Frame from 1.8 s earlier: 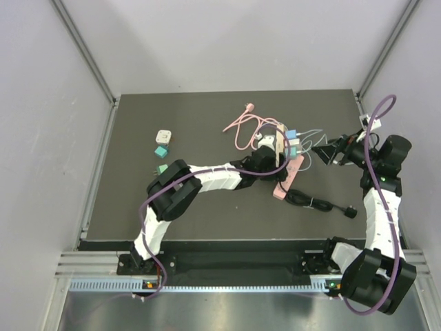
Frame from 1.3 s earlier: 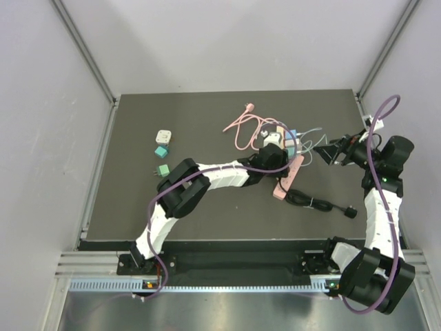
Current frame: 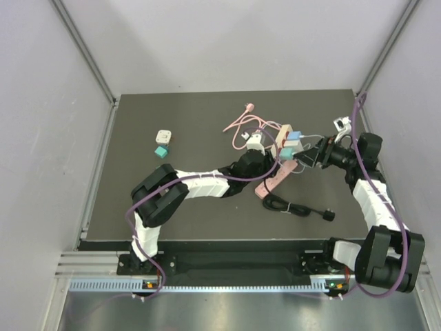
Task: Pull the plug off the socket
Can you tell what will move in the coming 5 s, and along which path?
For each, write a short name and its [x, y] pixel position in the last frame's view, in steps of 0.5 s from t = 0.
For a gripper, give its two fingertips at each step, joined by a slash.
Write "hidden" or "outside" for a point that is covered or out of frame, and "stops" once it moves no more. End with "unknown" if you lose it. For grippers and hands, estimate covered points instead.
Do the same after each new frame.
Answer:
beige power strip with red sockets: [278, 149] [277, 148] [279, 145] [282, 146] [286, 145] [288, 141] [290, 142] [291, 144] [285, 147] [277, 153] [282, 155]
teal charger plug with cable: [287, 153] [285, 153] [288, 149] [291, 152] [294, 154] [296, 152] [299, 153] [302, 155] [304, 155] [306, 156] [316, 134]
white cube adapter: [293, 146] [291, 144] [295, 140] [297, 141] [299, 142] [301, 140] [303, 140] [304, 142] [299, 146] [291, 152] [297, 154]
blue charger plug with cable: [294, 136] [292, 134] [295, 130] [299, 132] [303, 133] [305, 129] [307, 129] [309, 132] [301, 135] [292, 141] [299, 142]
robot's left gripper: [271, 165]/[278, 165] [271, 165]/[277, 164] [274, 162]/[281, 162] [277, 164]/[284, 164] [278, 165]/[285, 166] [281, 162]/[288, 164] [281, 163]/[288, 165] [280, 166]/[287, 168] [283, 168]/[290, 169] [270, 170]/[277, 171] [279, 174]/[286, 174]
robot's right gripper: [294, 154]/[304, 153] [293, 154]/[303, 156] [285, 161]/[294, 168] [284, 151]/[291, 160] [289, 152]/[291, 155] [293, 149]/[296, 152] [296, 151]/[298, 153] [298, 155]/[300, 157] [301, 158]/[305, 159] [302, 157]/[305, 158] [307, 139]/[309, 138]

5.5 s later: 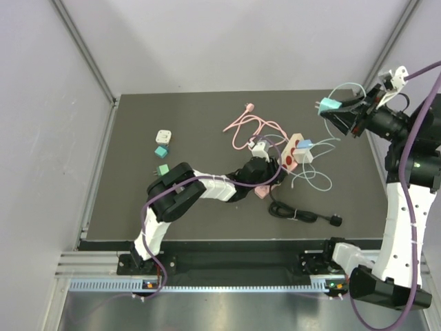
beige power strip with red sockets: [287, 159] [289, 159] [289, 159] [285, 161] [274, 161] [257, 161] [248, 166] [243, 174] [244, 177] stops
teal charger plug with cable: [329, 106] [339, 89] [353, 71] [367, 62] [370, 59] [349, 81] [329, 122] [326, 141] stops
white cube adapter: [302, 156] [305, 158] [305, 158] [302, 161] [291, 162] [274, 162] [264, 166] [258, 173] [259, 178] [260, 180] [259, 176]
blue charger plug with cable: [305, 145] [307, 147] [308, 147] [305, 152] [295, 153] [277, 151] [268, 155] [262, 163] [264, 168] [265, 170] [263, 166]
bundled black power cord: [302, 214] [302, 214] [302, 214] [293, 213] [279, 211] [262, 212] [251, 215] [249, 217] stops
robot's left gripper: [280, 174]/[287, 173] [281, 174]/[287, 174] [281, 174]/[287, 174] [279, 173]/[285, 174] [262, 171]/[268, 171] [246, 173]/[252, 174] [235, 179]/[241, 179] [231, 186]/[237, 186] [231, 189]/[237, 190] stops
robot's right gripper: [323, 109]/[327, 104] [330, 91]/[335, 85] [345, 72]/[352, 66] [353, 75]/[361, 70] [368, 55]/[377, 52] [344, 79]/[350, 78] [326, 130]/[330, 130] [323, 136]/[336, 136] [331, 127]/[354, 119] [281, 173]/[287, 155] [264, 186]/[271, 173]

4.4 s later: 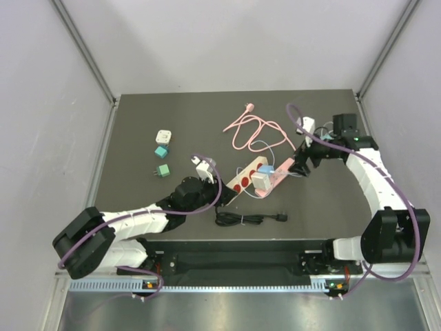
beige power strip with red sockets: [245, 179] [243, 178] [244, 177] [244, 177] [246, 175] [247, 171] [249, 167] [252, 164] [251, 159] [236, 168] [236, 168]
white cube adapter: [260, 181] [259, 177] [258, 174] [257, 173] [259, 172] [261, 165] [262, 161] [267, 157] [267, 152] [270, 150] [280, 142]
blue charger plug with cable: [265, 170] [264, 167] [262, 165] [261, 165] [262, 163] [265, 159] hidden [271, 150] hidden [253, 154] [253, 155]
robot's left gripper: [232, 191]/[237, 192] [231, 190]/[237, 190] [234, 189]/[238, 188] [234, 190]/[239, 189] [236, 188]/[240, 186] [235, 185]/[239, 184] [239, 178]/[245, 176] [239, 178]/[245, 176] [243, 172]/[248, 171] [229, 180]/[235, 178] [228, 181]/[234, 179]
robot's right gripper: [289, 168]/[298, 151] [266, 186]/[272, 173] [261, 184]/[270, 173] [260, 180]/[264, 177] [263, 176]/[267, 172] [265, 171]/[268, 168] [268, 166]/[272, 161] [272, 164]/[275, 160] [271, 158]/[274, 153] [272, 157]/[275, 153] [286, 142]/[290, 139]

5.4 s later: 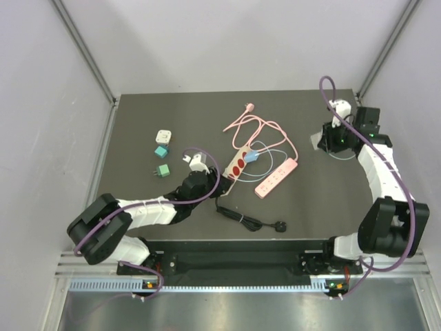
beige power strip with red sockets: [234, 170] [235, 173] [237, 174] [240, 174] [244, 175] [245, 177] [245, 176] [244, 177] [244, 175] [244, 176] [247, 173]
white cube adapter: [318, 141] [323, 155] [328, 159] [332, 159] hidden [333, 159] [333, 159] [333, 159] [333, 159] [333, 159] hidden
blue charger plug with cable: [252, 157] [253, 159] [255, 161] [259, 162] [264, 164] hidden hidden hidden hidden hidden hidden
bundled black power cord: [247, 219] [247, 219] [247, 219] [247, 219] [245, 220] [243, 221] [241, 221] [240, 220] [238, 219] stops
robot's right gripper: [320, 145]/[325, 143] [325, 161]/[330, 160] [327, 159]/[342, 157] [313, 159]/[324, 142] [273, 178]/[269, 153] [269, 171]/[265, 158] [267, 166]/[264, 159] [269, 171]/[266, 165] [269, 165]/[267, 159] [271, 169]/[268, 163] [274, 163]/[272, 157]

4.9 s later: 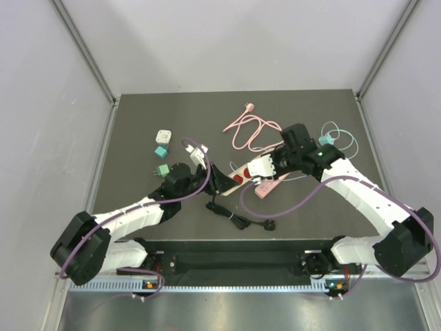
beige power strip with red sockets: [247, 173] [245, 173] [247, 171] [249, 169] [251, 167] [251, 167] [247, 170] [231, 170] [232, 168] [231, 168] [226, 166]
blue charger plug with cable: hidden hidden hidden hidden hidden hidden hidden hidden [329, 45] [387, 9] hidden
bundled black power cord: [237, 217] [236, 217] [236, 216] [236, 214] [236, 213] [235, 212] [233, 213] [231, 213] [228, 213] [217, 212] [213, 212]
robot's left gripper: [233, 182]/[237, 182] [232, 182]/[237, 182] [232, 180]/[236, 180] [233, 178]/[238, 178] [236, 174]/[240, 174] [235, 177]/[239, 177] [235, 175]/[239, 175] [218, 181]/[223, 180] [219, 181]/[224, 181] [216, 178]/[221, 181] [208, 174]/[214, 176]
robot's right gripper: [274, 163]/[272, 157] [271, 166]/[268, 159] [274, 162]/[272, 156] [275, 161]/[274, 154] [277, 158]/[275, 151] [278, 164]/[277, 157] [279, 159]/[277, 153] [285, 156]/[284, 150] [313, 71]/[320, 64] [389, 10]/[403, 7] [419, 16]/[433, 15]

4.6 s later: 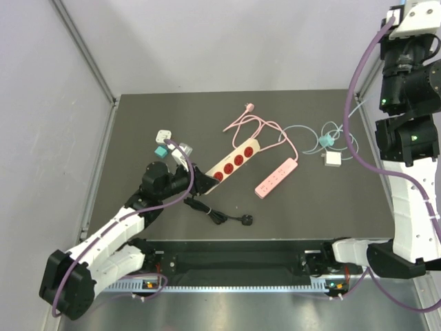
beige power strip with red sockets: [229, 168] [225, 165] [223, 165] [227, 168] [232, 168] [234, 168] [234, 168] [233, 168] [239, 170] [246, 168] [247, 166]
robot's left gripper: [214, 178]/[218, 180] [207, 174]/[213, 175] [211, 176]/[216, 177] [215, 178]/[220, 177] [222, 179]/[227, 178] [223, 179]/[227, 177] [223, 179]/[227, 177] [222, 179]/[226, 178] [227, 183]/[230, 182] [234, 180]/[238, 178] [233, 177]/[237, 176]
robot's right gripper: [403, 6]/[417, 4] [433, 21]/outside [429, 37]/outside [351, 124]/[358, 123] [332, 150]/[338, 148] [326, 151]/[345, 146] [323, 143]/[340, 127] [308, 155]/[312, 147] [332, 131]/[332, 131] [347, 132]/[348, 132] [335, 137]/[358, 134]

